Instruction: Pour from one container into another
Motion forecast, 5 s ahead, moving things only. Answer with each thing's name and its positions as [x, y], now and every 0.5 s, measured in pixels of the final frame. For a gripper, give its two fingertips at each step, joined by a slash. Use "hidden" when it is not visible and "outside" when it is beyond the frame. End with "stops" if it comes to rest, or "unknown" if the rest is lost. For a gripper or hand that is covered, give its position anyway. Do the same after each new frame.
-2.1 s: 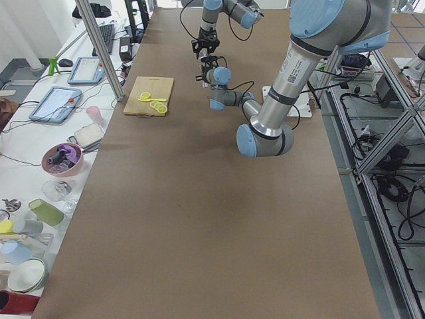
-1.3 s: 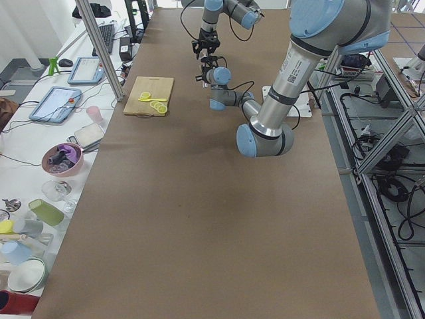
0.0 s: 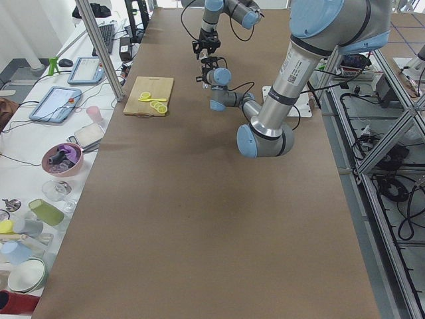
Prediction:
steel jigger: [205, 78] [205, 78] [205, 79] [205, 79] [205, 79] [197, 82] [190, 84] [181, 90] [173, 105] [175, 114] [178, 117]
small clear glass: [204, 54] [204, 54] [203, 52] [201, 50] [199, 47] [197, 40] [195, 33] [193, 26] stops
robot's left gripper: [201, 79]/[205, 78] [201, 79]/[205, 78] [201, 79]/[205, 78] [201, 79]/[205, 79] [202, 80]/[205, 79] [202, 80]/[205, 80] [192, 81]/[195, 81] [176, 91]/[179, 90] [168, 107]/[172, 106] [173, 117]/[177, 116] [173, 116]/[176, 115]
robot's right gripper: [206, 61]/[199, 61] [206, 61]/[199, 61] [206, 60]/[199, 60] [206, 59]/[198, 59] [203, 54]/[195, 54] [202, 47]/[194, 46] [199, 39]/[192, 38] [197, 33]/[190, 32] [195, 30]/[188, 29] [197, 29]/[190, 29] [198, 31]/[192, 30]

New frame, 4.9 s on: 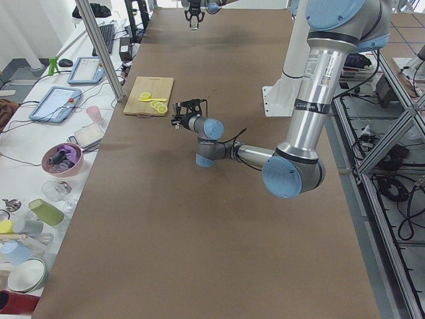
steel jigger: [177, 116] [187, 120] [195, 126] [198, 140] [198, 145] [197, 150] [196, 154] stops
small clear glass: [194, 24] [193, 24] [192, 23] [192, 21] [194, 26] [196, 32] [198, 37] [199, 41] [200, 45] [199, 48] [199, 49]
robot's left gripper: [173, 117]/[177, 116] [179, 118]/[182, 117] [192, 130]/[194, 128] [194, 144]/[196, 141] [194, 148]/[196, 145] [193, 154]/[195, 151] stops
robot's right gripper: [198, 31]/[192, 30] [198, 31]/[192, 30] [196, 29]/[189, 28] [195, 28]/[189, 27] [197, 31]/[191, 29] [199, 37]/[193, 35] [201, 44]/[195, 42] [201, 47]/[196, 45] [201, 51]/[196, 49] [200, 54]/[195, 52] [200, 55]/[195, 53]

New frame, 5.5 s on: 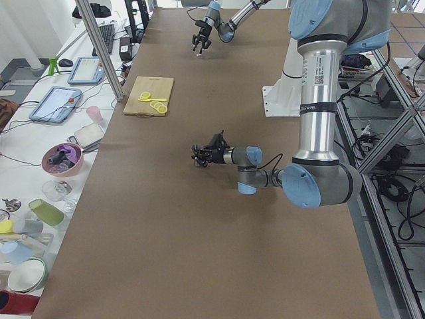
robot's left gripper: [192, 157]/[195, 153] [192, 157]/[195, 152] [191, 160]/[199, 148] [193, 155]/[201, 142] [196, 154]/[204, 141] [201, 148]/[210, 135] [196, 134]/[205, 121] [182, 124]/[190, 112] [171, 128]/[179, 117] [179, 148]/[183, 135] [186, 167]/[191, 152]
robot's right gripper: [200, 56]/[195, 53] [201, 56]/[195, 54] [202, 57]/[196, 55] [202, 57]/[196, 55] [201, 57]/[196, 55] [204, 57]/[194, 52] [204, 56]/[194, 52] [203, 52]/[193, 48] [203, 42]/[193, 37] [203, 37]/[194, 32] [200, 34]/[193, 29]

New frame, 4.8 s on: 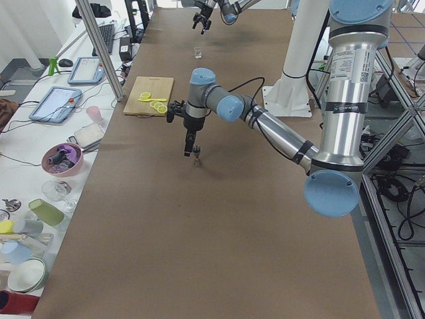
robot's left gripper: [187, 157]/[190, 143] [183, 189]/[189, 171] [184, 233]/[191, 211] [182, 254]/[189, 230] [175, 237]/[180, 212] [182, 232]/[185, 208] [185, 237]/[187, 212] stops
robot's right gripper: [202, 36]/[194, 31] [199, 31]/[195, 25] [203, 26]/[202, 21] [206, 23]/[208, 18] [206, 16]/[208, 11] [204, 9]/[207, 4] stops

